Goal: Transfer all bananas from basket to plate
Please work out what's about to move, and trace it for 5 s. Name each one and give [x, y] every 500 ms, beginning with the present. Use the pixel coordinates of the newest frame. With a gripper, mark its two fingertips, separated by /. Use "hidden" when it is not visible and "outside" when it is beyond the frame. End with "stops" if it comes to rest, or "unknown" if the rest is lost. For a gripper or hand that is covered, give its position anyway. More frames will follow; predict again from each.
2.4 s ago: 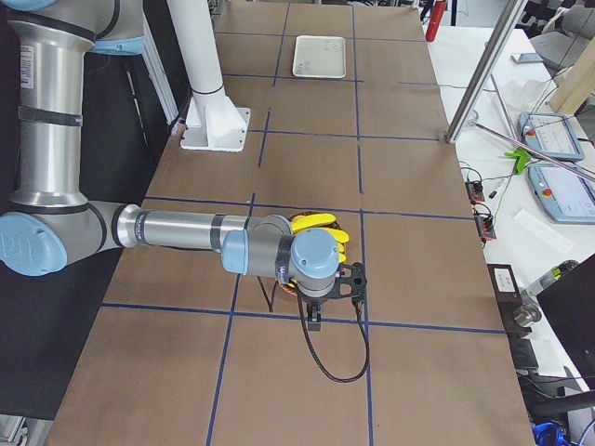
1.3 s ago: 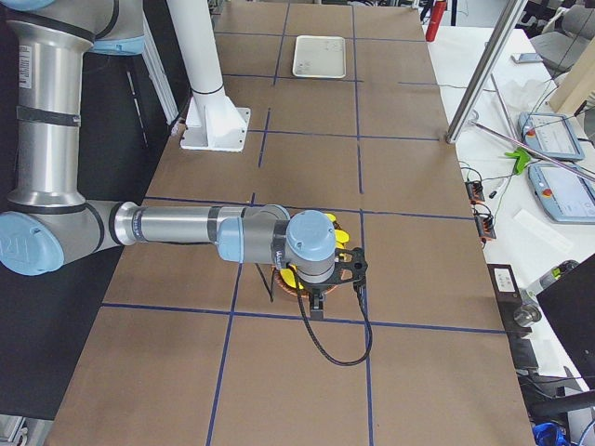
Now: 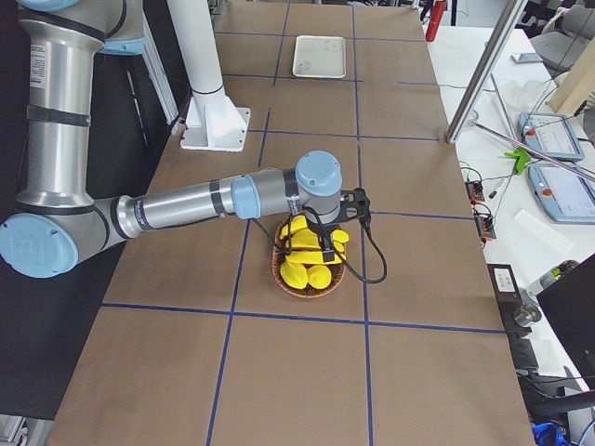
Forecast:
yellow banana: [309, 222] [309, 222] [309, 222] [309, 222] [309, 222] [309, 221] [309, 220] [313, 201] [333, 153] [343, 118] [332, 106]
robot's left gripper: outside outside outside outside outside outside outside outside [353, 6]/[354, 11] [356, 33]/[361, 33] [352, 51]/[360, 45]
robot's right gripper: [322, 219]/[327, 250] [312, 202]/[316, 229] [302, 202]/[307, 225] [297, 208]/[303, 226] [296, 212]/[301, 229] [295, 215]/[300, 230] [298, 216]/[300, 224] [303, 196]/[305, 205] [327, 142]/[327, 151] [325, 108]/[323, 117] [305, 94]/[305, 102]

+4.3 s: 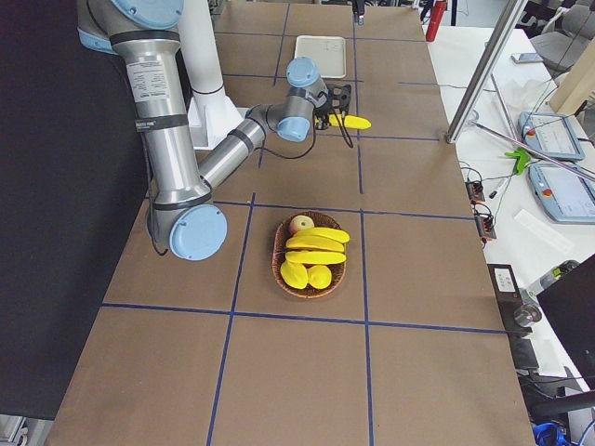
yellow banana: [347, 122] [336, 110] [325, 98] [319, 92] [318, 92] [318, 92] [322, 91] [327, 84] [331, 61] [330, 48] [325, 40]
robot's left gripper: [355, 25]/[359, 27] [354, 43]/[361, 39] [342, 70]/[351, 64] [328, 87]/[337, 80] [317, 98]/[326, 91] [318, 101]/[322, 98] [320, 101]/[324, 99] [339, 95]/[342, 94] [341, 69]/[343, 70] [328, 47]/[329, 50] [326, 45]/[326, 48]
robot's right gripper: [330, 115]/[328, 124] [311, 98]/[310, 106] [303, 89]/[302, 97] [303, 88]/[302, 96] [303, 88]/[303, 96] [303, 88]/[302, 96] [302, 81]/[302, 98] [301, 77]/[299, 101] [306, 93]/[304, 115] [312, 116]/[312, 138] [314, 121]/[313, 143]

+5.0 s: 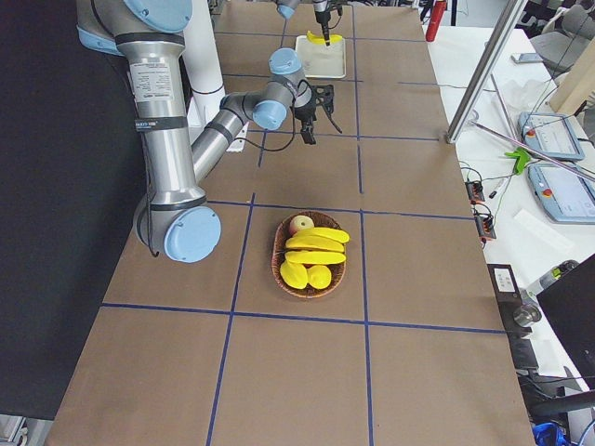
robot's left gripper: [326, 45]/[326, 48] [327, 41]/[328, 49] [330, 44]/[331, 50] [337, 49]/[340, 52] stops
robot's right gripper: [314, 122]/[313, 143] [315, 124]/[314, 145] [315, 142]/[316, 164] [302, 181]/[305, 204] [294, 212]/[296, 237] [294, 230]/[295, 247] [296, 233]/[297, 249] [298, 234]/[299, 250] stops

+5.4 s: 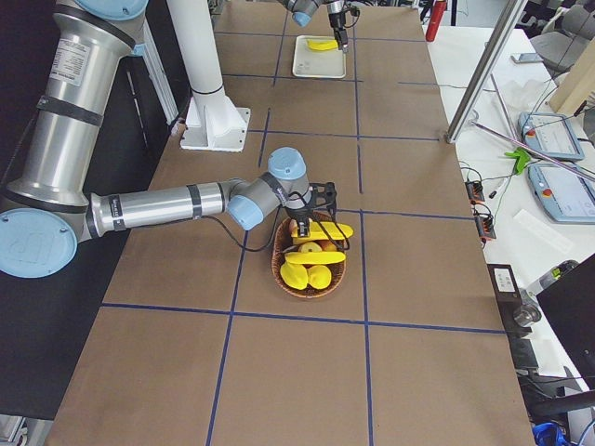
yellow banana: [323, 230] [340, 198] [349, 154] [350, 109] [340, 92] [337, 88] [336, 87] [335, 86] [340, 85] [343, 66] [337, 51]
robot's left gripper: [339, 52]/[344, 55] [339, 54]/[344, 57] [347, 60]/[354, 60] [344, 74]/[355, 68] [341, 82]/[353, 75] [338, 89]/[350, 80] [334, 93]/[345, 85] [338, 95]/[342, 92] [345, 93]/[349, 91] [351, 70]/[354, 70] [337, 50]/[339, 52]
robot's right gripper: [307, 224]/[308, 234] [319, 196]/[320, 207] [338, 144]/[338, 154] [332, 102]/[332, 112] [321, 86]/[321, 95] [318, 83]/[318, 93] [318, 82]/[318, 92] [317, 78]/[317, 92] [315, 69]/[315, 94] [317, 80]/[316, 104] [322, 102]/[322, 124]

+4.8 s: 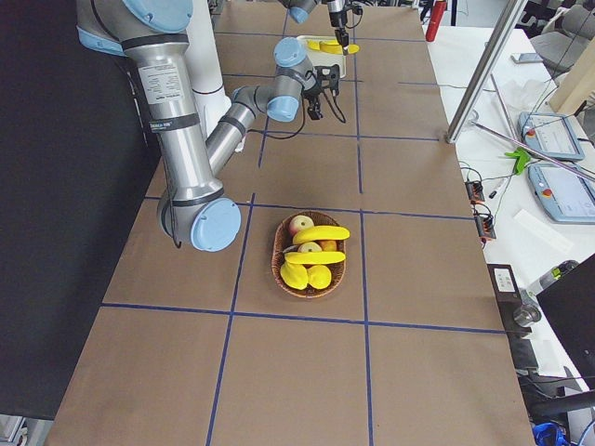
yellow banana: [338, 49] [336, 53] [334, 58] [332, 62] stops
yellow banana: [315, 257] [315, 257] [315, 257] [315, 257] [315, 257] [315, 257] [315, 257] [315, 257] [316, 256] [322, 243] [338, 207]
robot's left gripper: [343, 56]/[345, 57] [335, 48]/[337, 51] [335, 44]/[338, 51] [334, 42]/[337, 50] [333, 44]/[337, 49] [337, 46]/[342, 50] stops
robot's right gripper: [322, 92]/[320, 116] [323, 109]/[322, 131] [322, 121]/[323, 143] [321, 145]/[324, 168] [311, 183]/[317, 206] [302, 225]/[306, 250] [298, 239]/[301, 265] [296, 244]/[299, 269] [296, 251]/[298, 270] [300, 251]/[302, 261] [311, 228]/[313, 238]

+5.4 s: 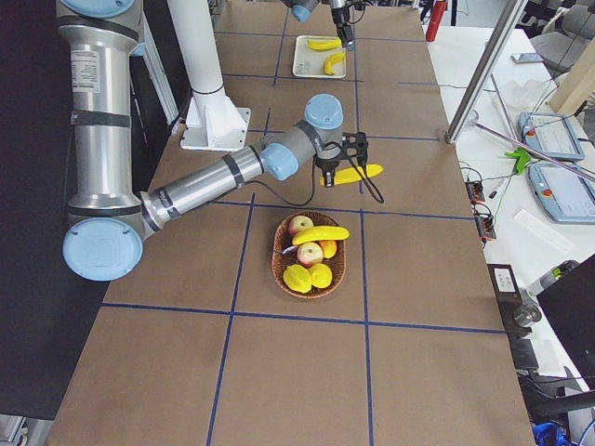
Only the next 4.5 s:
yellow banana: [351, 175] [342, 142] [332, 110] [327, 92] [325, 92] [325, 90] [327, 89] [326, 79] [323, 63] [320, 47]
robot's left gripper: [343, 50]/[349, 53] [343, 61]/[351, 60] [338, 69]/[346, 64] [332, 86]/[341, 79] [330, 93]/[339, 86] [332, 97]/[337, 93] [334, 96]/[337, 93] [342, 82]/[345, 81] [333, 59]/[335, 61] [325, 50]/[326, 53]
robot's right gripper: [329, 173]/[330, 184] [326, 120]/[326, 129] [310, 98]/[310, 106] [306, 93]/[306, 101] [305, 93]/[306, 101] [305, 92]/[305, 100] [304, 82]/[305, 99] [308, 81]/[308, 104] [318, 113]/[317, 137] [317, 149]/[317, 172]

